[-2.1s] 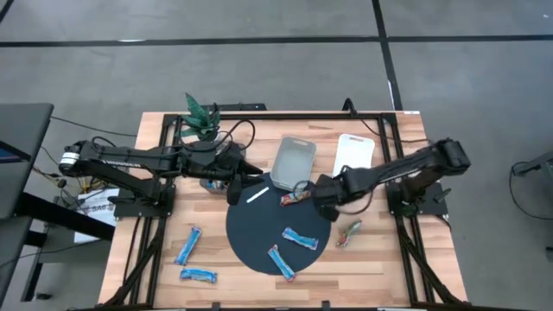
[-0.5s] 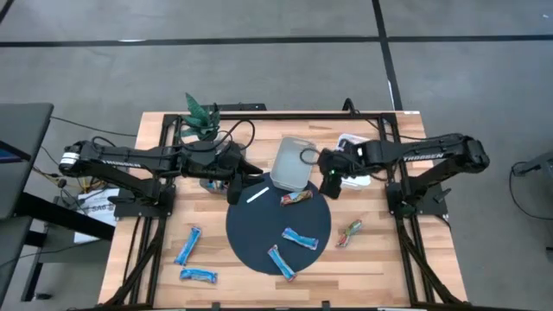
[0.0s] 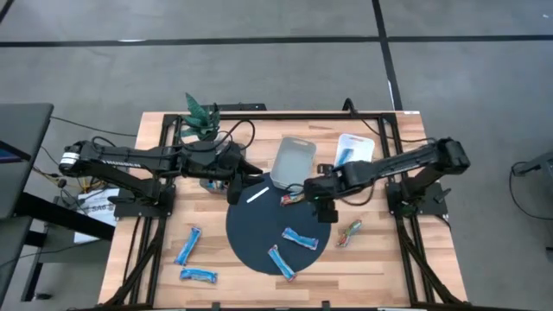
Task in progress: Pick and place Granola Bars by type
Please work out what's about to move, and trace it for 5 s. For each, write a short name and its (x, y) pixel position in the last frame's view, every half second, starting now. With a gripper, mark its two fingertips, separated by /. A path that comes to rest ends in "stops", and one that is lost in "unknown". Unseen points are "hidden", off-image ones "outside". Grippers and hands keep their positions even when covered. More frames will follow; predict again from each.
orange and green granola bar: (296, 198) (296, 198) (297, 196) (298, 194) hidden hidden hidden hidden hidden hidden (356, 175)
robot's right gripper: (317, 201)/(316, 191) (310, 197)/(310, 189) (306, 197)/(307, 190) (309, 195)/(309, 194) (323, 172)/(323, 172) (356, 164)/(356, 164) (362, 164)/(362, 164) (362, 165)/(362, 165) (358, 170)/(366, 164) (357, 215)/(359, 203) (362, 235)/(361, 221)

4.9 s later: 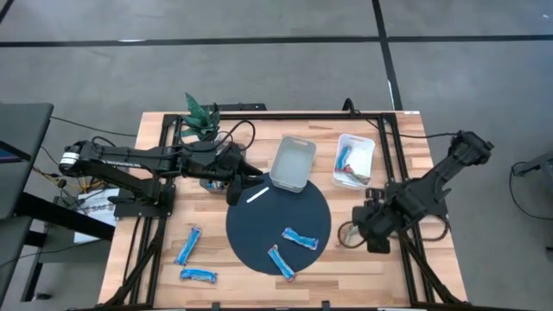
orange and green granola bar: (349, 233) hidden hidden (330, 212) hidden hidden hidden hidden (350, 168) stops
robot's left gripper: (263, 174)/(264, 181) (263, 174)/(264, 181) (263, 174)/(264, 181) (263, 174)/(264, 181) (263, 174)/(264, 181) (263, 174)/(264, 181) (263, 178)/(263, 186) (261, 205)/(260, 213) (270, 241)/(269, 249) (278, 255)/(276, 263) (280, 255)/(277, 263)
robot's right gripper: (364, 230)/(363, 217) (354, 238)/(352, 225) (352, 234)/(350, 226) (339, 222)/(339, 221) (345, 167)/(346, 166) (356, 160)/(359, 158) (343, 165)/(352, 156) (343, 178)/(345, 169) (350, 190)/(350, 181) (356, 194)/(356, 184) (359, 191)/(358, 182)

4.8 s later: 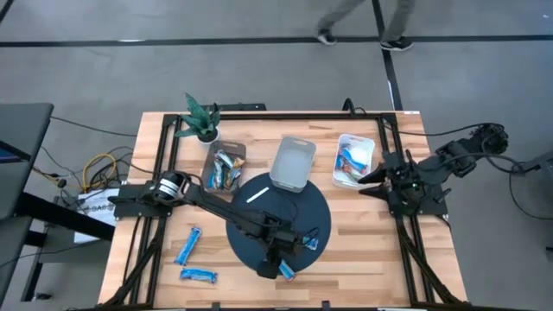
blue granola bar: (282, 263) (282, 263) (281, 263) (282, 263) (283, 261) (293, 244) (313, 209) (334, 175) (349, 149) (347, 160) (345, 166)
robot's left gripper: (282, 255)/(279, 263) (278, 255)/(275, 262) (276, 258)/(276, 259) (277, 257)/(276, 260) (276, 258)/(271, 269) (282, 250)/(282, 251) (313, 215)/(313, 216) (341, 158)/(342, 158) (351, 151)/(353, 153) (349, 145)/(357, 152) (344, 149)/(350, 157)
robot's right gripper: (359, 192)/(358, 183) (359, 191)/(358, 182) (359, 190)/(358, 183) (359, 190)/(358, 183) (359, 190)/(358, 183) (359, 190)/(358, 183) (360, 189)/(359, 182) (365, 180)/(364, 172) stops

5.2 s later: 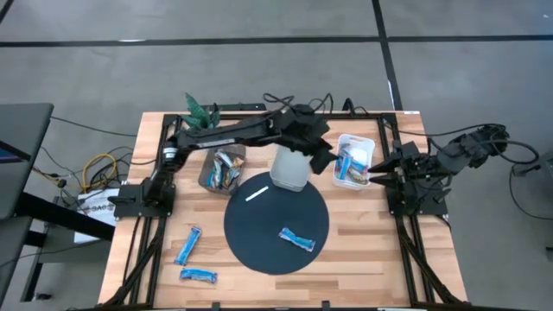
blue granola bar: (297, 239) (297, 239) (297, 239) (297, 239) (297, 239) (297, 239) (297, 239) (295, 238) (287, 212) (285, 173) (289, 151)
robot's left gripper: (333, 150)/(337, 159) (290, 173)/(294, 184) (255, 180)/(258, 194) (247, 199)/(248, 212) (230, 202)/(231, 213) (226, 203)/(226, 214) stops
robot's right gripper: (368, 180)/(367, 172) (361, 188)/(361, 180) (344, 204)/(344, 197) (328, 210)/(330, 203) (311, 225)/(314, 219) (300, 235)/(306, 226) (297, 245)/(302, 234) (294, 243)/(297, 235) (288, 224)/(288, 224) (289, 156)/(290, 155) (287, 153)/(292, 150)

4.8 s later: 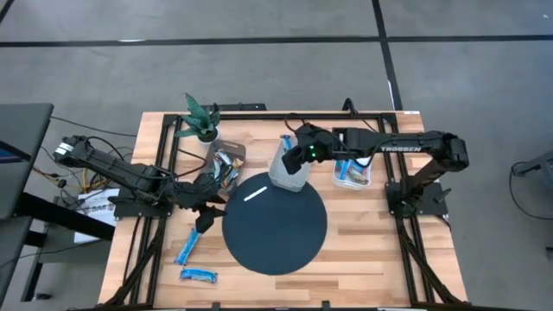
blue granola bar: (289, 151) hidden (294, 166) stops
blue granola bar: (188, 246) (188, 246) (188, 246) (188, 247) (191, 248) (206, 243) (267, 184) (286, 152) (292, 154) stops
robot's left gripper: (226, 203)/(228, 214) (217, 213)/(218, 223) (197, 231)/(203, 238) (188, 237)/(196, 244) (188, 239)/(193, 244) (210, 237)/(210, 237) (271, 167)/(271, 167) (289, 144)/(290, 145) (286, 145)/(291, 150) (251, 196)/(252, 200) (210, 232)/(210, 239)
robot's right gripper: (289, 152)/(291, 151) (280, 174)/(286, 165) (309, 198)/(312, 187) (324, 190)/(327, 180) (328, 190)/(330, 179) (329, 190)/(331, 180) (329, 189)/(331, 180) (329, 188)/(331, 178) (329, 188)/(331, 178) (333, 188)/(334, 180) (334, 189)/(335, 180)

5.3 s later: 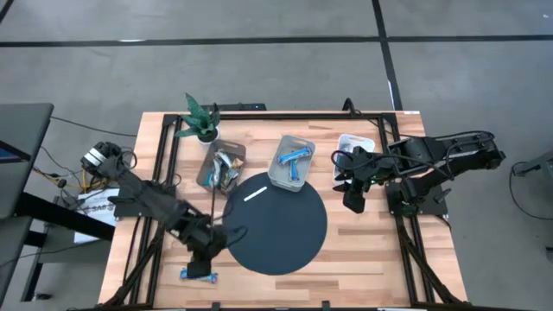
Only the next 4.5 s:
blue granola bar: (199, 276) (199, 276) (199, 276) (198, 275) (219, 241) (245, 199) (270, 157) (287, 145) (290, 147) (303, 161)
robot's left gripper: (208, 251)/(208, 262) (195, 268)/(194, 281) (201, 270)/(200, 284) (196, 272)/(196, 282) (205, 279)/(205, 281) (263, 204)/(264, 205) (275, 150)/(276, 150) (289, 148)/(290, 149) (293, 147)/(295, 149) (289, 141)/(296, 148)

